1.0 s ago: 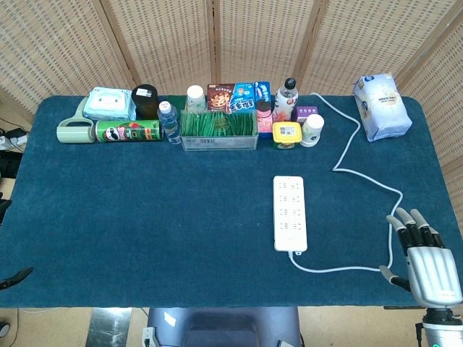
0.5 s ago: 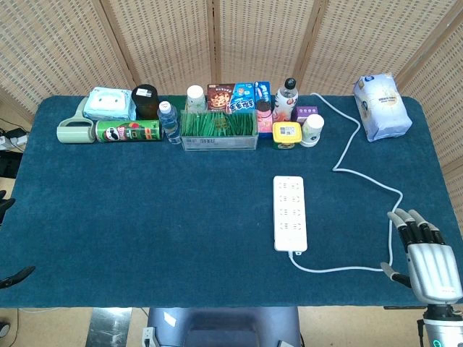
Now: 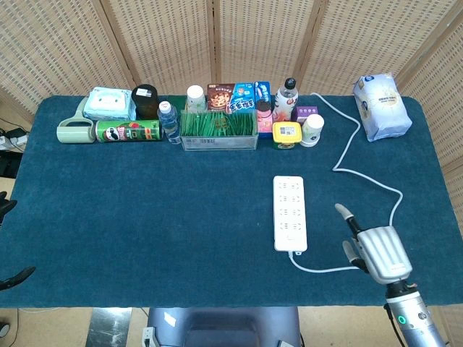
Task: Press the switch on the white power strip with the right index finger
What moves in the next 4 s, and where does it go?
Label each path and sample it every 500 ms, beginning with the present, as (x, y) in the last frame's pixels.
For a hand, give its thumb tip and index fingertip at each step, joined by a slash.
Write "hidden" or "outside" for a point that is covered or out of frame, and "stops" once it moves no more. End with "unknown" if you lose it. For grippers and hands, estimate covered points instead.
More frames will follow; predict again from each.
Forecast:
left robot hand: (35, 267)/(17, 201) (37, 267)/(20, 202) (41, 266)/(25, 202) (41, 265)/(26, 201) (36, 267)/(20, 202) (34, 266)/(17, 202) stops
right robot hand: (344, 242)/(336, 205) (313, 244)/(299, 227) (305, 253)/(292, 237) (300, 254)/(288, 239) (300, 251)/(289, 236) (300, 250)/(290, 236) (299, 251)/(289, 236) (303, 249)/(292, 226) (312, 241)/(302, 202)

